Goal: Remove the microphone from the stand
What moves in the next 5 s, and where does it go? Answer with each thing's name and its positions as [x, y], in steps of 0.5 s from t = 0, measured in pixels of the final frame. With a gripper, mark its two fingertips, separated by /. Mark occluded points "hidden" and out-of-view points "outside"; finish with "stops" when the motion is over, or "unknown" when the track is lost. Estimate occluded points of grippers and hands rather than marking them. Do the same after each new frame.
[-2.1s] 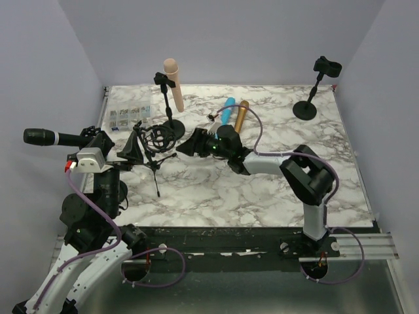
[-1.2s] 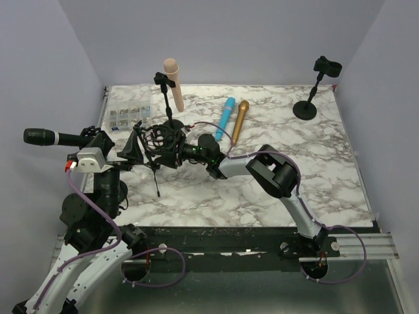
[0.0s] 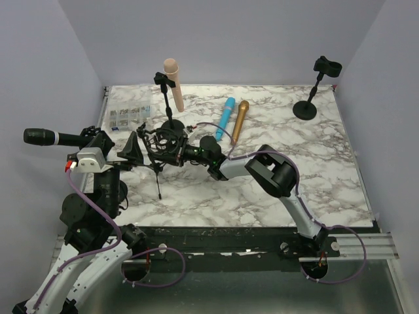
black tripod stand with shock mount: [158, 153] [182, 164] [191, 159] [194, 156] [194, 156] [192, 156] [191, 155] [190, 154] [187, 152] [186, 158] [179, 152]
robot's left gripper: [102, 133]/[134, 131] [104, 132]/[137, 131] [106, 131]/[138, 130] [108, 131]/[140, 130] [108, 131]/[140, 130] [108, 131]/[140, 130] [108, 131]/[140, 130] [108, 131]/[140, 130] [108, 131]/[140, 130] [109, 131]/[140, 130] [125, 127]/[156, 130]
robot's right gripper: [155, 157]/[155, 158] [178, 163]/[179, 164] [188, 159]/[190, 158] [190, 160]/[196, 157] [193, 160]/[199, 163] [190, 155]/[190, 163] [188, 153]/[188, 158] [187, 154]/[188, 157] [186, 152]/[189, 151] [187, 154]/[195, 153] [196, 158]/[210, 156]

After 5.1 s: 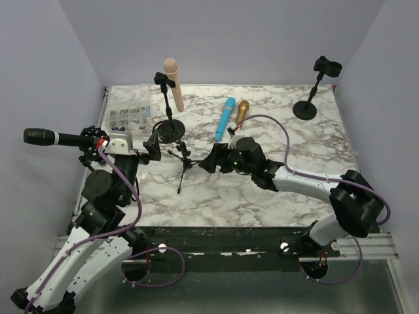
black tripod stand with shock mount: [177, 150] [183, 148] [185, 147] [188, 149] [196, 155] [232, 153] [287, 144] [324, 126] [334, 120] stops
robot's left gripper: [126, 127]/[156, 130] [132, 98]/[163, 102] [135, 112]/[166, 117] [130, 110]/[161, 114] [131, 110]/[162, 114] [139, 111]/[170, 117] [140, 112]/[171, 118] [139, 112]/[171, 118] stops
robot's right gripper: [200, 164]/[213, 162] [192, 174]/[206, 171] [173, 178]/[191, 176] [181, 174]/[186, 174] [195, 181]/[196, 181] [237, 187]/[238, 187] [276, 170]/[277, 171] [301, 144]/[302, 145] [313, 138]/[315, 140] [307, 138]/[318, 151] [296, 134]/[311, 149]

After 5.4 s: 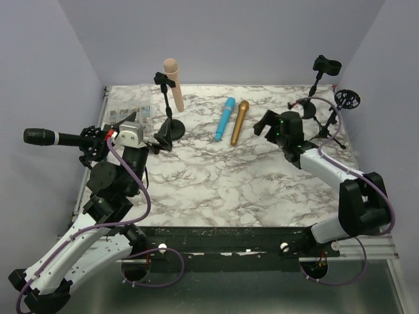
peach microphone: [174, 84] [174, 84] [174, 84] [174, 82] [175, 82] [185, 96] [197, 116] [207, 128] [213, 130] stops
black round-base stand with clip: [170, 111] [170, 111] [170, 111] [170, 111] [169, 111] [174, 124] [187, 146] [197, 158] [201, 160] stops
robot's left gripper: [137, 112]/[169, 118] [134, 112]/[166, 117] [127, 113]/[160, 117] [125, 113]/[158, 116] [125, 113]/[158, 116] [125, 113]/[158, 116] [132, 113]/[164, 117] [163, 114]/[190, 128] [190, 110]/[206, 132] [196, 116]/[206, 135] [198, 123]/[205, 134]
robot's right gripper: [256, 126]/[274, 133] [192, 129]/[206, 129] [178, 114]/[191, 108] [173, 100]/[182, 94] [169, 103]/[175, 99] [178, 117]/[182, 113] [193, 140]/[196, 134] [207, 151]/[210, 144] [214, 152]/[216, 145] stops

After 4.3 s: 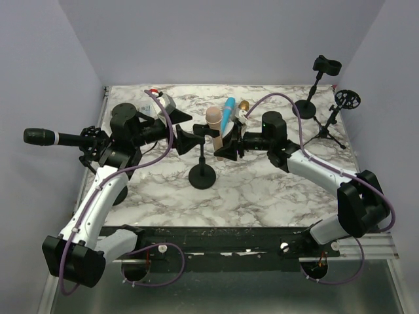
peach microphone: [216, 132] [216, 132] [217, 130] [232, 122] [244, 119] [247, 122] [250, 124] [252, 123] [253, 122] [249, 124] [248, 124]
robot's left gripper: [192, 117]/[204, 137] [197, 120]/[207, 137] [201, 126]/[203, 130] [201, 127]/[204, 132] [199, 126]/[204, 135] [191, 116]/[205, 137] [173, 114]/[195, 135] [164, 111]/[190, 129] stops
robot's right gripper: [215, 152]/[216, 145] [215, 153]/[216, 146] [214, 152]/[216, 145] [225, 145]/[229, 138] [238, 129]/[245, 127] [245, 124]/[252, 126] [242, 136]/[248, 139] [245, 134]/[250, 137] [245, 134]/[250, 137] [244, 133]/[251, 138] [244, 131]/[255, 139]

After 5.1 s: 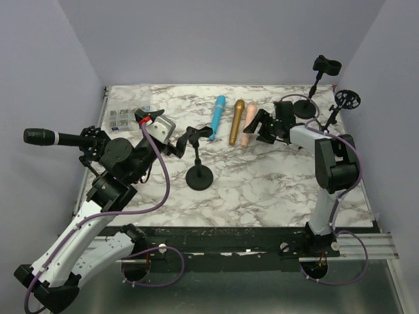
black round-base stand with clip: [199, 162] [199, 162] [199, 162] [199, 162] [199, 162] [199, 165] [200, 168] [200, 168] [200, 168] [199, 167] [211, 162]
robot's right gripper: [245, 131]/[257, 138] [243, 122]/[255, 130] [218, 129]/[223, 133] [211, 124]/[215, 126] [199, 127]/[203, 128] [198, 132]/[201, 132] [200, 147]/[206, 147] [203, 145]/[212, 135] [202, 154]/[207, 140] [198, 157]/[200, 153] [206, 147]/[208, 144]

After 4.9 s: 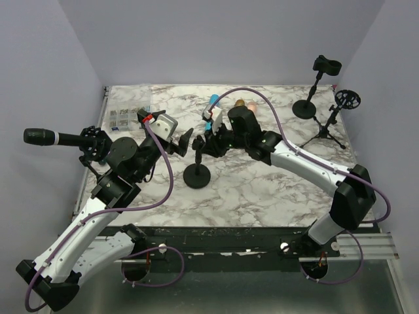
black round-base stand with clip: [198, 164] [249, 156] [300, 148] [324, 149] [335, 151] stops
robot's left gripper: [166, 111]/[192, 128] [167, 112]/[193, 128] [171, 114]/[196, 131] [174, 115]/[199, 133] [174, 115]/[200, 134] [177, 116]/[202, 135] [179, 118]/[203, 136] [185, 118]/[209, 135] [131, 112]/[162, 112] [78, 149]/[106, 130] [71, 162]/[88, 136]
robot's right gripper: [201, 150]/[203, 146] [232, 138]/[236, 136] [301, 130]/[306, 131] [340, 135]/[345, 137] [334, 125]/[353, 141] [337, 108]/[358, 125] [240, 139]/[260, 142] [205, 173]/[224, 170] [211, 164]/[230, 158] [213, 166]/[232, 159] [217, 162]/[236, 155]

